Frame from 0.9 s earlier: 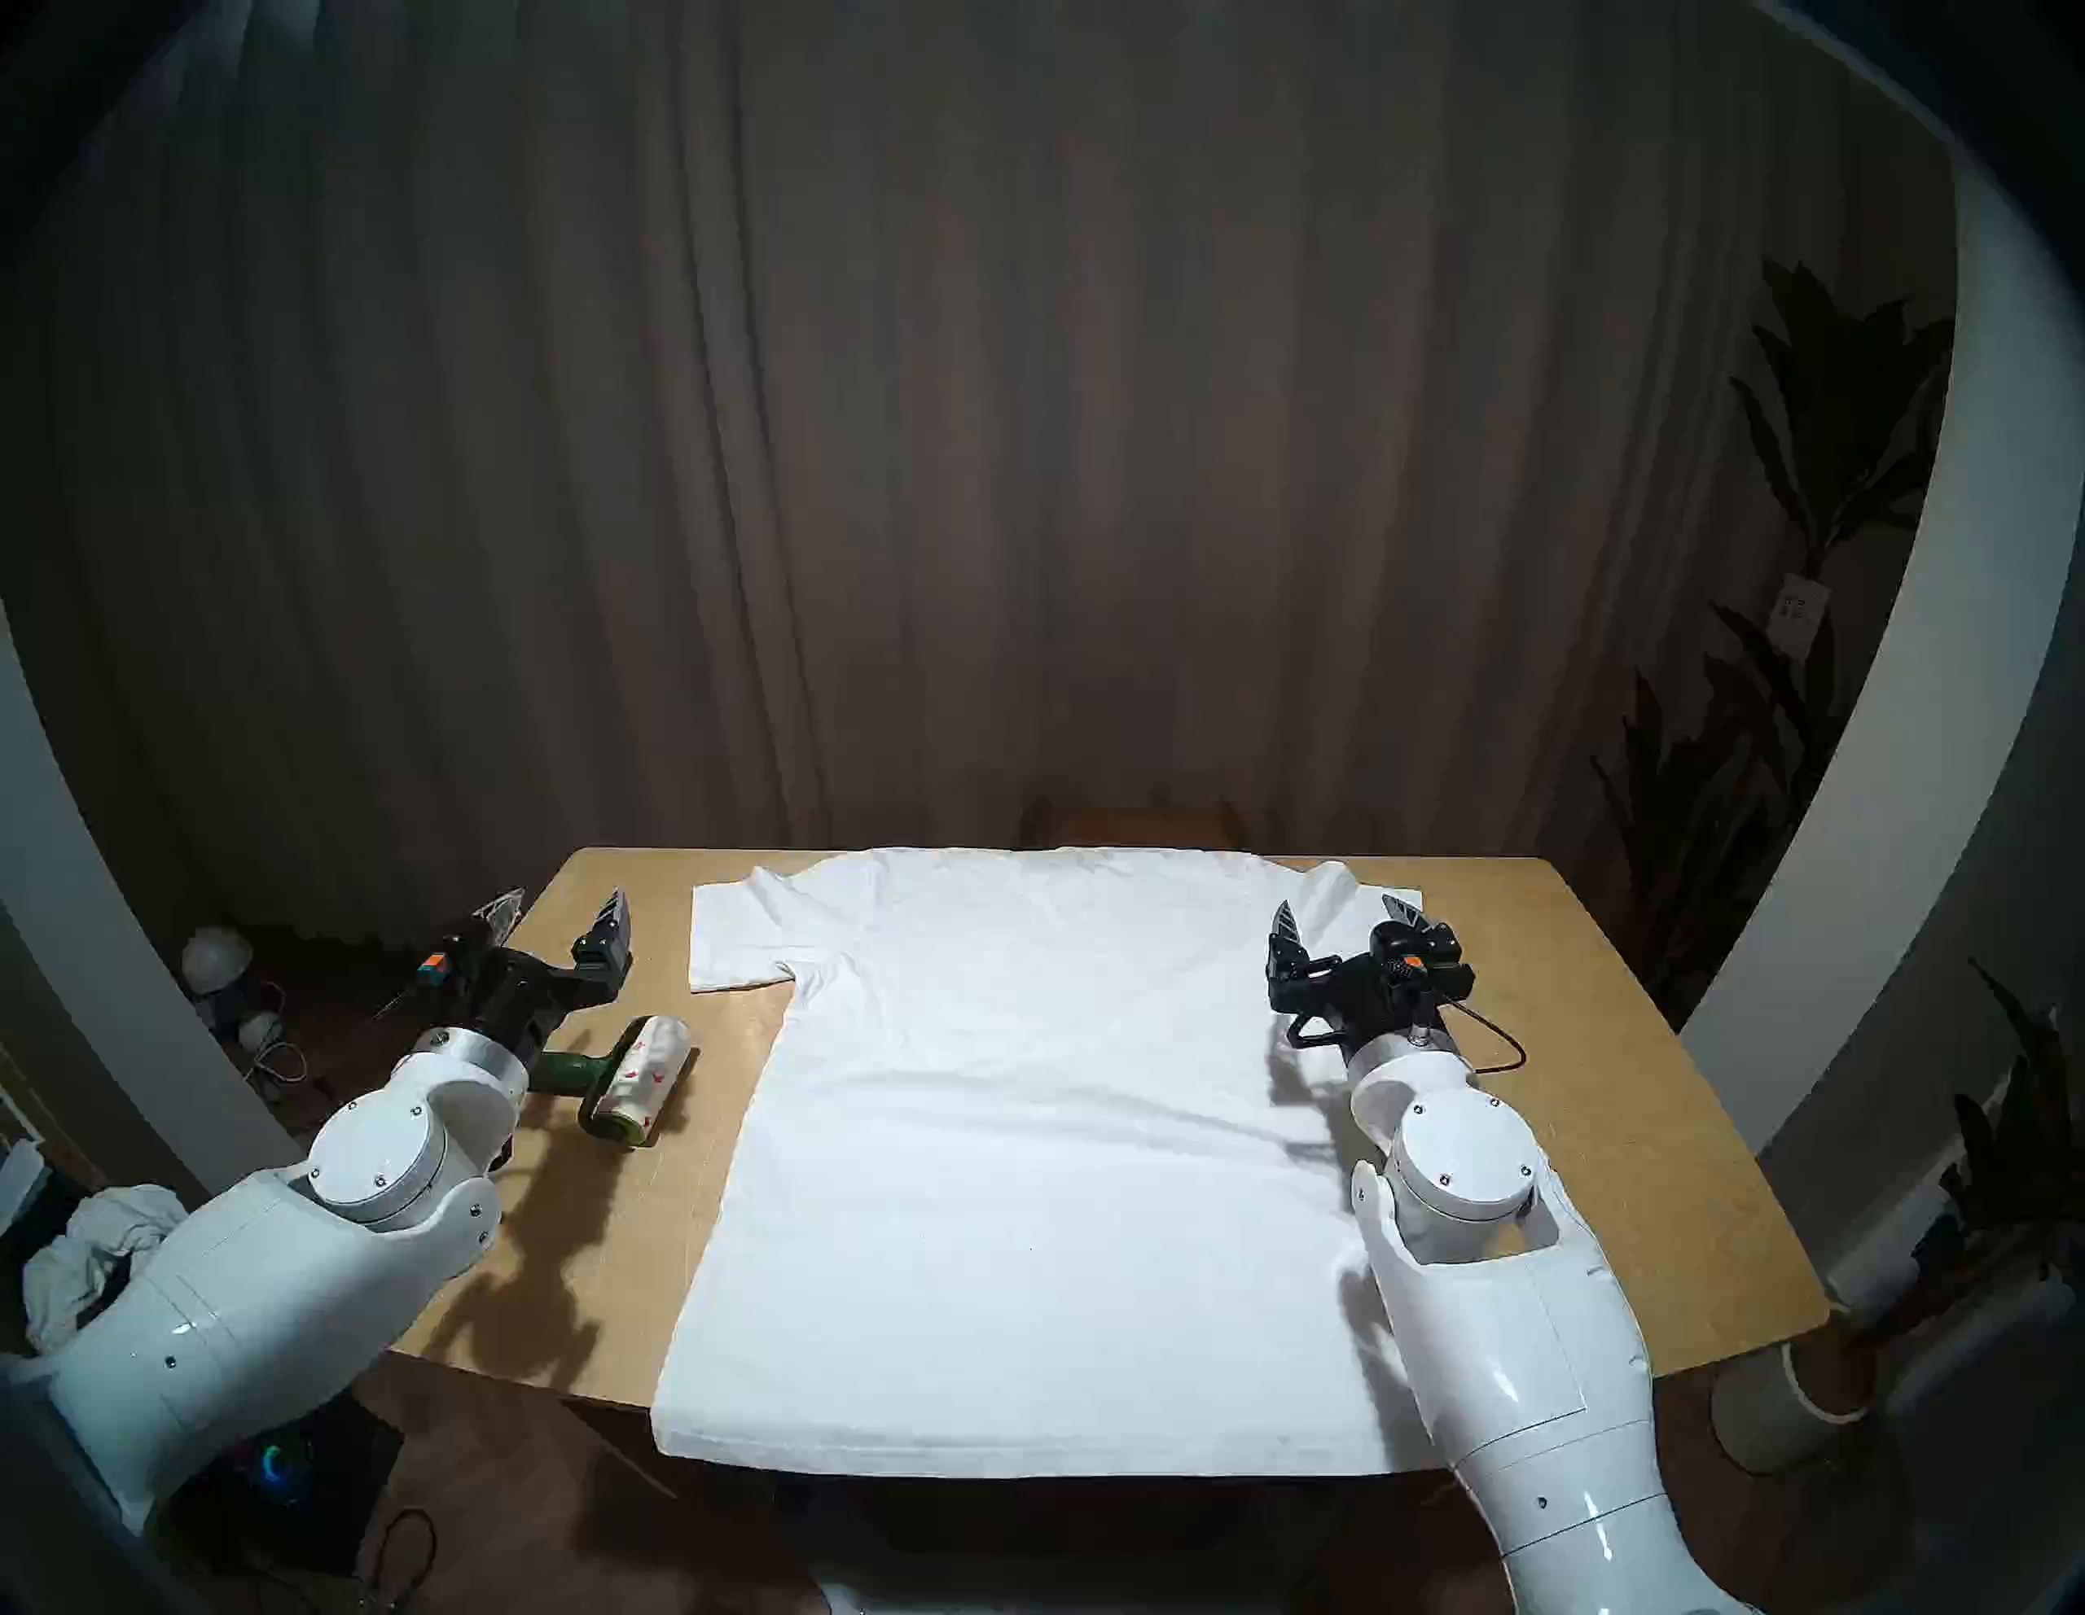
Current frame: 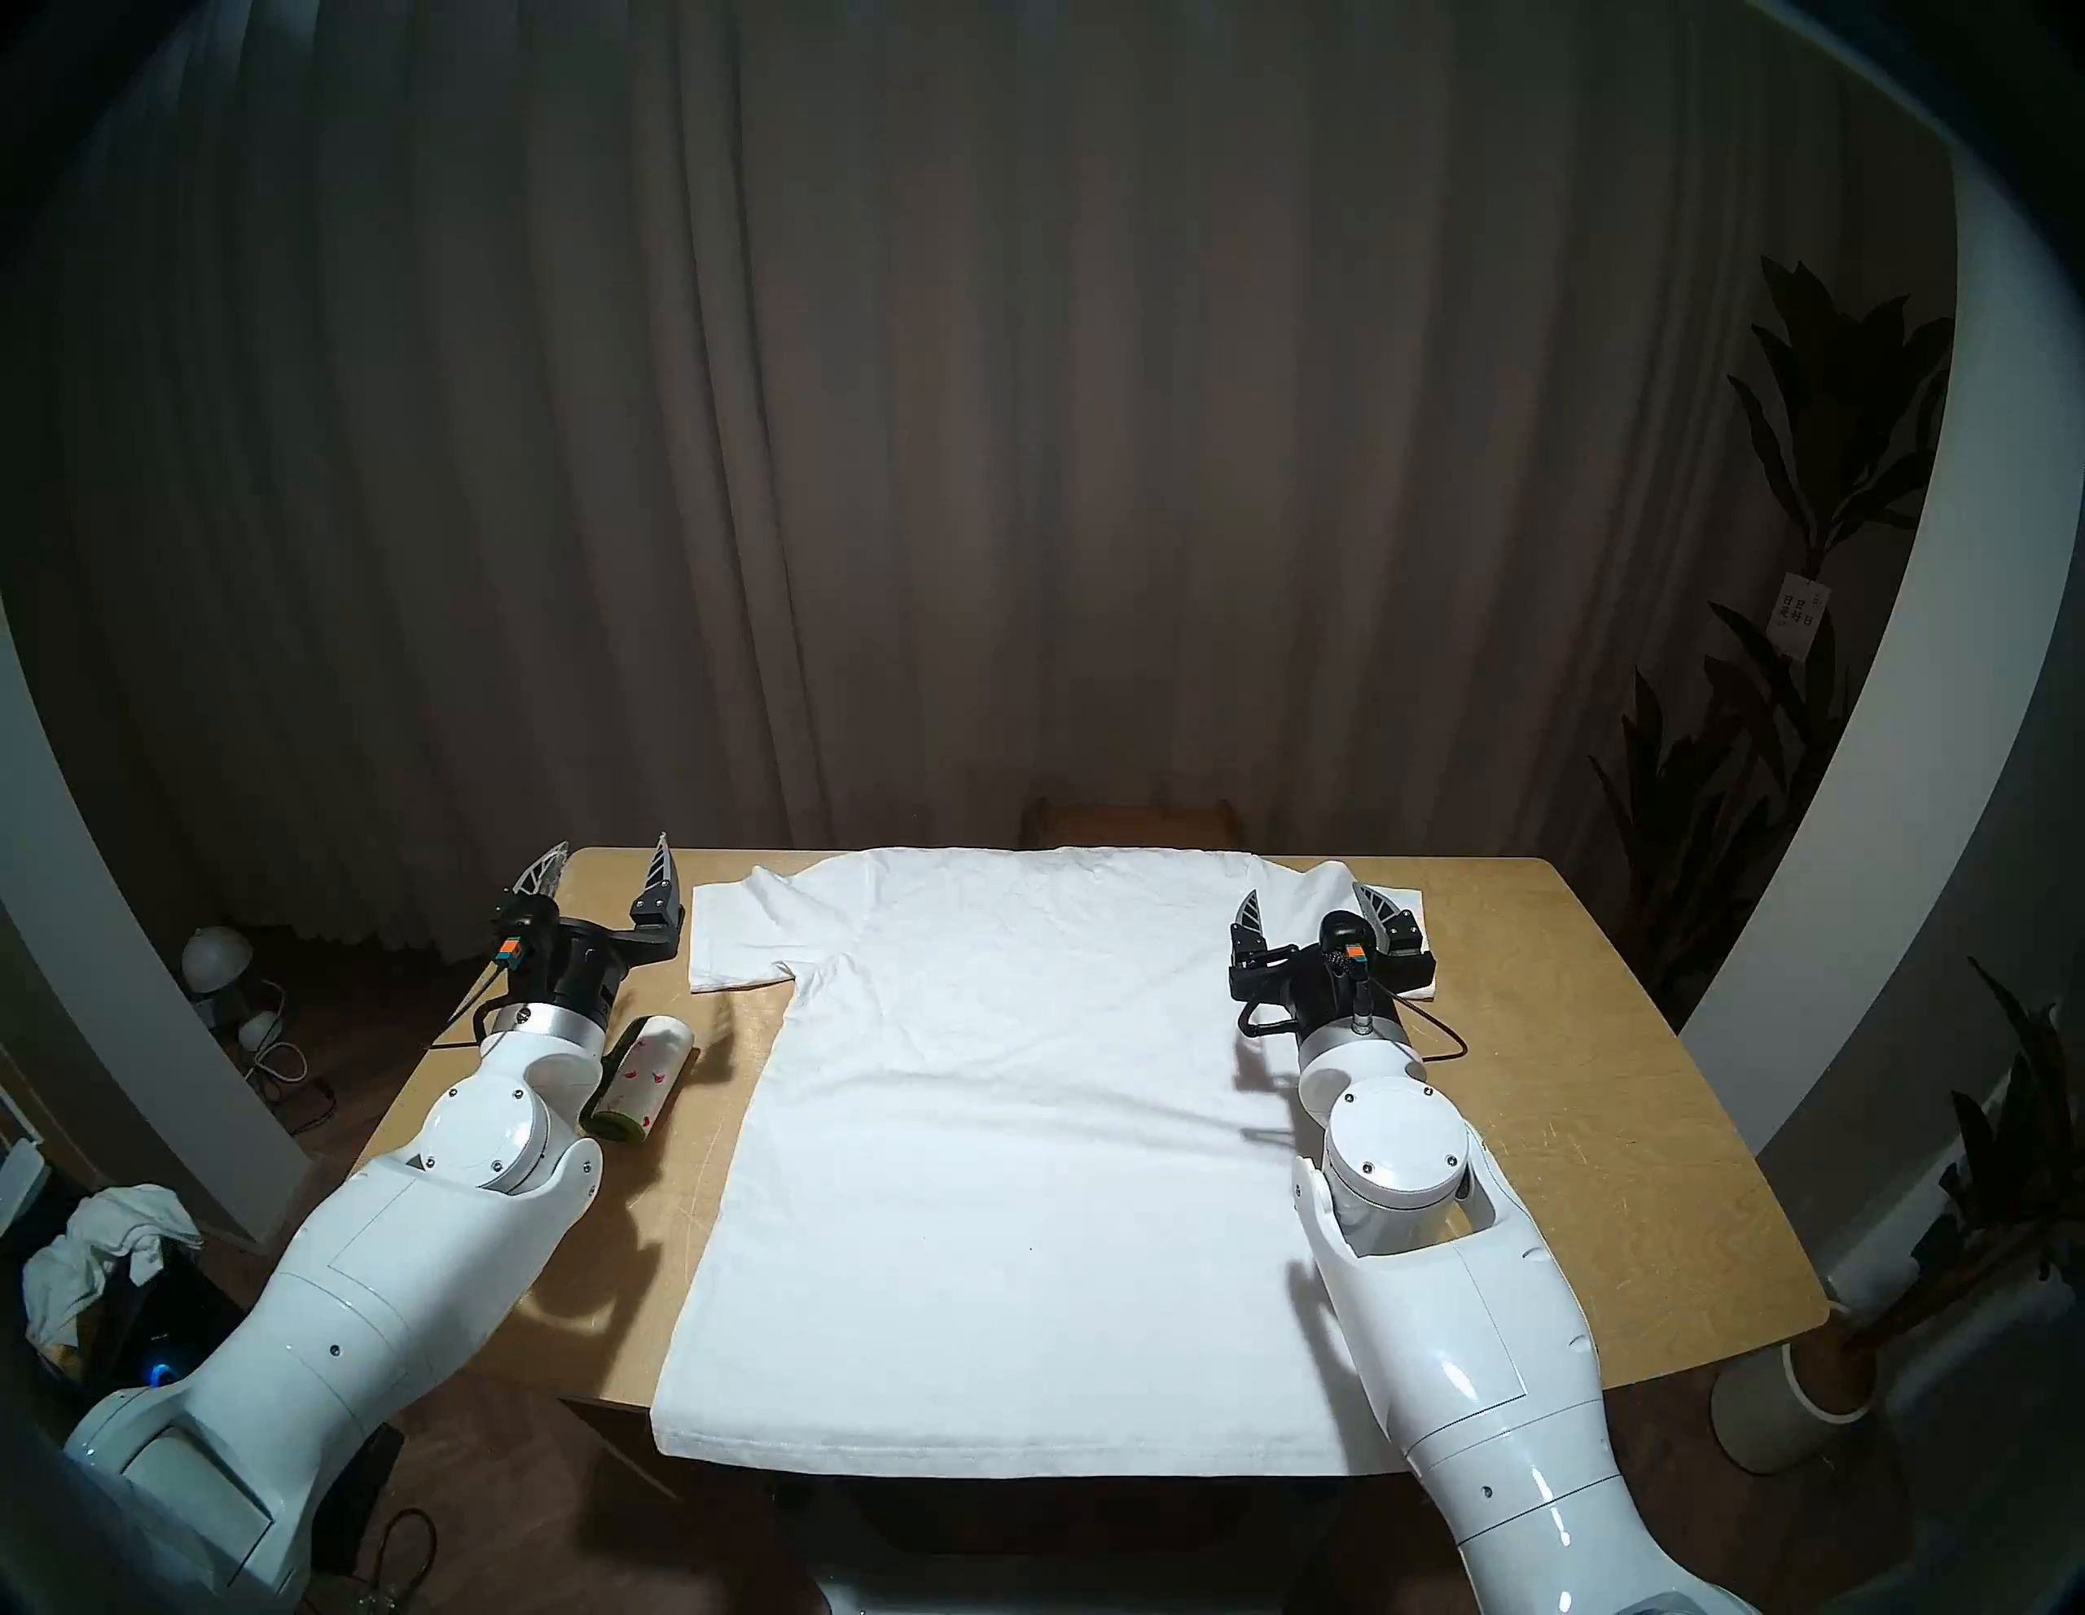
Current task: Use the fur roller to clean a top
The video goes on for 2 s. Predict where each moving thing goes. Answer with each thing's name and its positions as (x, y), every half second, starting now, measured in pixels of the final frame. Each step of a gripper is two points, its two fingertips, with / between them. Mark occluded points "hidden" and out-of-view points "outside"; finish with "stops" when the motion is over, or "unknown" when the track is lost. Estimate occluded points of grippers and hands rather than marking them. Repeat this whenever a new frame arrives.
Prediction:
robot's left gripper: (570, 846)/(660, 843) (626, 820)/(712, 830) (621, 815)/(705, 822) (628, 845)/(713, 848) (617, 855)/(704, 859)

